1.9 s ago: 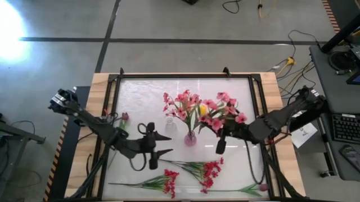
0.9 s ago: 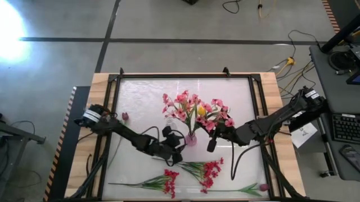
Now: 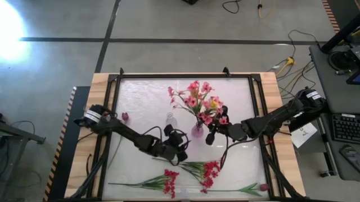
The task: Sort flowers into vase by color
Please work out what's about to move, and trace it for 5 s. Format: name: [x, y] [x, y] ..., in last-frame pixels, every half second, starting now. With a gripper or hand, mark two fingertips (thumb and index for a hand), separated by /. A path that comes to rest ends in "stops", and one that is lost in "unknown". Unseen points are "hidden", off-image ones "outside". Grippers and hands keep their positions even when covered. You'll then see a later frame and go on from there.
pink glass vase: [197, 130] [200, 122] stops
pink flower bunch: [211, 114] [210, 106] [213, 104] stops
yellow tulip: [208, 113] [208, 102] stops
dark red tulip: [120, 136] [120, 136] [120, 136] [120, 136] [120, 136] [120, 136] [119, 136] [130, 127] [141, 117] [141, 104] [143, 98]
robot's left gripper: [187, 134]/[190, 140] [173, 145]/[175, 152] [133, 133]/[138, 137] [120, 128]/[126, 129] [123, 123]/[129, 124] [121, 125]/[126, 125] [120, 125]/[122, 125] [137, 114]/[137, 114] [150, 106]/[151, 106] [150, 90]/[150, 90] [149, 83]/[149, 83]
robot's right gripper: [199, 117]/[199, 117] [198, 111]/[201, 106] [204, 116]/[210, 107] [216, 122]/[220, 110] [225, 122]/[226, 110] [227, 124]/[226, 113] [234, 125]/[232, 117] [229, 121]/[228, 116] [227, 118]/[226, 113] stops

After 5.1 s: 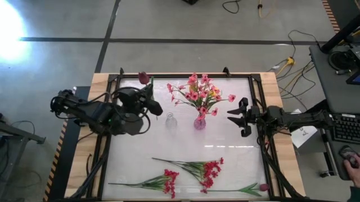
dark red tulip: [143, 98] [145, 97] [149, 96] [160, 96] [164, 93] [163, 94] [167, 100] [165, 104] [167, 103] stops
human hand: [345, 161]/[355, 155] [348, 164]/[357, 160] [346, 166]/[358, 162] [345, 163]/[357, 156] [346, 163]/[358, 158] outside outside outside outside outside outside
robot's left gripper: [151, 84]/[151, 84] [152, 83]/[152, 83] [155, 83]/[155, 83] [165, 82]/[165, 82] [167, 78]/[167, 78] [165, 81]/[165, 81] [167, 88]/[167, 88] [164, 95]/[170, 100] [162, 106]/[167, 116] [168, 130]/[169, 143] [175, 135]/[175, 147]
robot's right gripper: [227, 118]/[226, 113] [227, 118]/[226, 113] [223, 120]/[223, 116] [221, 122]/[221, 117] [221, 122]/[221, 117] [221, 122]/[221, 117] [221, 122]/[221, 117] [221, 122]/[221, 117] [222, 120]/[222, 116] [219, 129]/[218, 125] [235, 171]/[235, 166]

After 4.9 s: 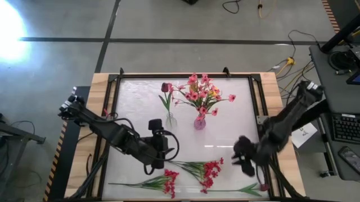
dark red tulip: [242, 190] [242, 190] [238, 180] [235, 170] [219, 154] [202, 138] [201, 139] [201, 142] [198, 140] [182, 128] [163, 113]
robot's left gripper: [173, 135]/[174, 147] [178, 135]/[178, 147] [184, 139]/[182, 149] [189, 149]/[187, 157] [191, 145]/[191, 151] [194, 138]/[195, 144] [204, 145]/[203, 150] [203, 146]/[203, 148] [200, 144]/[200, 144] [185, 135]/[185, 135] [165, 105]/[165, 105]
robot's right gripper: [231, 165]/[231, 160] [252, 195]/[252, 187] [250, 196]/[250, 190] [249, 177]/[249, 177] [214, 147]/[214, 147] [204, 133]/[204, 133] [203, 133]/[203, 133] [204, 137]/[204, 137] [205, 141]/[204, 142] [215, 155]/[216, 150] [220, 155]/[221, 149]

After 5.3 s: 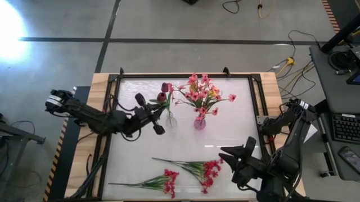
dark red tulip: [162, 105] [165, 105] [167, 110] [169, 115] [170, 117] stops
red flower bunch: [196, 169] [196, 169] [196, 169] [196, 169] [196, 169] [196, 169] [195, 168] [190, 158] [174, 150] [144, 117] [144, 107]
robot's left gripper: [168, 103]/[168, 103] [170, 105]/[170, 105] [172, 115]/[173, 118] [162, 122]/[163, 130] [180, 153]/[180, 160] [187, 160]/[186, 168] [190, 162]/[189, 170] [185, 152]/[185, 152] [164, 146]/[164, 146] [147, 121]/[147, 121] [160, 99]/[160, 99]
robot's right gripper: [219, 154]/[221, 149] [220, 151]/[222, 146] [217, 148]/[219, 141] [213, 148]/[214, 139] [214, 148]/[215, 139] [214, 150]/[216, 140] [215, 150]/[216, 140] [216, 151]/[217, 141] [219, 150]/[220, 140] stops

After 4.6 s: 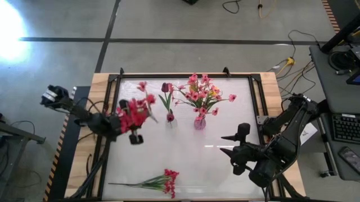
red flower bunch: [138, 111] [146, 106] [153, 101] [161, 98] [164, 98] stops
red flower bunch: [152, 183] [152, 183] [152, 183] [152, 183] [152, 183] [152, 183] [152, 183] [152, 183] [153, 181] [153, 176] [159, 163]
robot's left gripper: [148, 113]/[148, 113] [162, 99]/[162, 99] [167, 100]/[167, 100] [166, 103]/[166, 103] [167, 104]/[168, 106] [159, 114]/[161, 121] [153, 153]/[154, 160] [146, 172]/[147, 181] [143, 175]/[143, 184] [141, 176]/[141, 177] [159, 159]/[159, 160]
robot's right gripper: [220, 149]/[221, 139] [220, 149]/[221, 139] [220, 149]/[221, 139] [220, 148]/[221, 138] [220, 148]/[221, 138] [220, 148]/[221, 138] [219, 145]/[221, 136] [222, 143]/[223, 132] [218, 158]/[219, 147] [213, 169]/[214, 158] [215, 163]/[216, 154]

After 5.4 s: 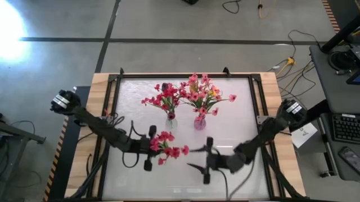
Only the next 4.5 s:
pink glass vase: [200, 122] [200, 122] hidden hidden hidden hidden hidden [201, 123] [204, 126] [205, 128]
pink flower bunch: [212, 103] [212, 103] [212, 103] [212, 103] [212, 103] [212, 103] [212, 103] [212, 105] [213, 109] [214, 111]
pink flower bunch: [190, 95] [190, 95] [190, 95] [190, 95] [190, 95] [191, 94] [192, 94] [195, 94] [201, 95] [203, 96]
yellow tulip: [209, 103] [209, 103] [209, 103] [209, 103] [209, 103] [209, 102] [209, 102] [211, 103] [215, 106] [216, 107]
red flower bunch: [166, 147] [172, 142] [176, 131] [180, 120] [183, 110] [181, 106] [179, 103] [176, 101] [173, 102] [171, 104]
robot's left gripper: [171, 150]/[171, 150] [177, 143]/[177, 143] [177, 141]/[177, 141] [169, 136]/[169, 141] [153, 123]/[155, 128] [160, 124]/[162, 128] [165, 118]/[167, 122] [169, 116]/[171, 120] stops
robot's right gripper: [187, 163]/[188, 152] [174, 150]/[176, 138] [172, 139]/[173, 134] [173, 133]/[173, 133] [179, 107]/[179, 107] [180, 102]/[180, 102] [178, 104]/[178, 103] [173, 106]/[173, 106] [170, 109]/[170, 109] [170, 109]/[170, 109]

